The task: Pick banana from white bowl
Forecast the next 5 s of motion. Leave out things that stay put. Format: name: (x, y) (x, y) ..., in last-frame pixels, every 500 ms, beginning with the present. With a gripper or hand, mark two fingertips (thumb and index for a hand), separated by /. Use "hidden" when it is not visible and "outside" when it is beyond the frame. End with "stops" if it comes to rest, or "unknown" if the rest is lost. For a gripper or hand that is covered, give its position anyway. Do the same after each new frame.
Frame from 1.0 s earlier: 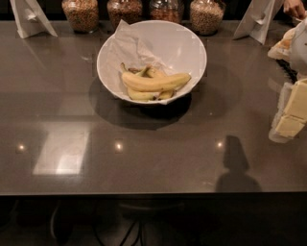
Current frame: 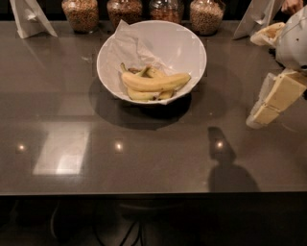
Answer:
robot gripper: (250, 124)/(251, 40) (228, 109)/(227, 26) (207, 98)/(203, 17) (192, 90)/(184, 15) (187, 87)/(178, 20) (181, 85)/(173, 25) (177, 83)/(169, 35) (175, 86)/(168, 42) (174, 88)/(167, 52) (172, 88)/(167, 57) (171, 88)/(167, 63)
human hand: (291, 13)/(283, 12) outside outside outside outside (295, 8)/(288, 6) outside outside outside outside outside

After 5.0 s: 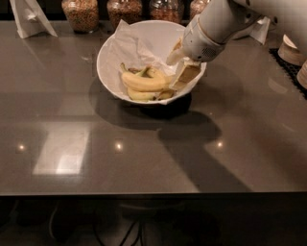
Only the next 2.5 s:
long yellow banana: (154, 82) (154, 82) (154, 82) (154, 82) (156, 79) (158, 76)
robot gripper: (171, 88)/(167, 63) (167, 92)/(165, 68) (165, 97)/(164, 74) (162, 98)/(161, 77) (165, 93)/(164, 73) (167, 88)/(166, 70)
human hand: outside outside (292, 10)/(286, 8) (305, 5)/(298, 3) outside outside

